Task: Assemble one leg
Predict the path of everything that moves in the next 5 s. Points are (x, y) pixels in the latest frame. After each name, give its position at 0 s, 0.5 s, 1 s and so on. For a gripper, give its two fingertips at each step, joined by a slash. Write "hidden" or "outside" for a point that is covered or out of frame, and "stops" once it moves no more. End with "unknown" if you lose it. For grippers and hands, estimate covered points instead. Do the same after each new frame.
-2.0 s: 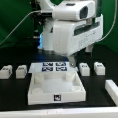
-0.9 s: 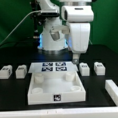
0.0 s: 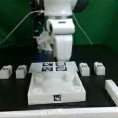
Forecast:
white square tabletop: (57, 87) (57, 87) (57, 87) (58, 88) (58, 89) (64, 92) (83, 98) (85, 98) (87, 97) stops
gripper: (59, 70)/(56, 64) (55, 80)/(53, 72) (55, 78)/(54, 74) (54, 76)/(54, 75) (54, 76)/(54, 75) (58, 78)/(57, 77) (76, 83)/(76, 82) (79, 83)/(79, 82) (81, 83)/(80, 82) (81, 86)/(79, 80) (81, 88)/(78, 78)

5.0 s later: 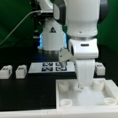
white table leg with tags: (100, 69) (100, 69) (100, 69) (100, 69) (100, 69) (100, 69) (100, 69) (100, 69) (101, 69) (102, 69) (102, 69)
gripper: (81, 88)/(78, 78) (81, 88)/(78, 78) (85, 76)/(89, 68) (93, 71)/(109, 65) (93, 70)/(112, 67) (97, 69)/(114, 67) (96, 68)/(113, 67) (97, 67)/(113, 66) (96, 69)/(112, 68) (98, 69)/(109, 69) (100, 69)/(107, 69)

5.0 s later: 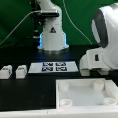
white table leg with tags: (102, 69) (102, 69) (103, 64) (105, 60) (108, 55) (109, 53) (109, 52) (102, 59) (104, 67) (106, 76) (110, 82)
gripper: (100, 69)/(107, 69) (100, 69)/(107, 69) (100, 64)/(108, 63) (101, 49)/(109, 48) (104, 53)/(112, 51) (108, 46)/(117, 44) (103, 49)/(113, 47) (95, 52)/(106, 50) (94, 54)/(106, 52) (99, 70)/(110, 68) (104, 76)/(115, 74)

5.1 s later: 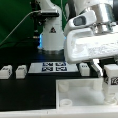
white table leg with tags: (111, 83) (112, 89) (110, 90) (109, 91) (109, 91) (109, 91) (109, 91) (109, 91) (109, 91) (110, 90) (111, 90)
gripper: (106, 77)/(116, 75) (106, 83)/(117, 81) (104, 85)/(114, 83) (100, 86)/outside (97, 87)/outside (97, 87)/outside (96, 73)/outside (97, 76)/outside (100, 84)/outside (105, 86)/outside (106, 85)/(117, 83)

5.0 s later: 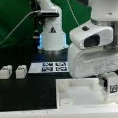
gripper: (106, 85)/(117, 83) (106, 86)/outside (107, 85)/(117, 88) (113, 85)/(116, 89) (112, 83)/outside (105, 81)/outside (100, 84)/outside (109, 84)/outside (112, 84)/outside (111, 84)/outside (103, 84)/outside

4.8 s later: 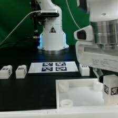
gripper: (105, 83)/outside (102, 86)/outside (101, 89)/outside (105, 87)/(117, 87) (104, 86)/(114, 90) (106, 85)/(110, 89) (100, 83)/outside (97, 86)/outside (105, 87)/(117, 87) stops

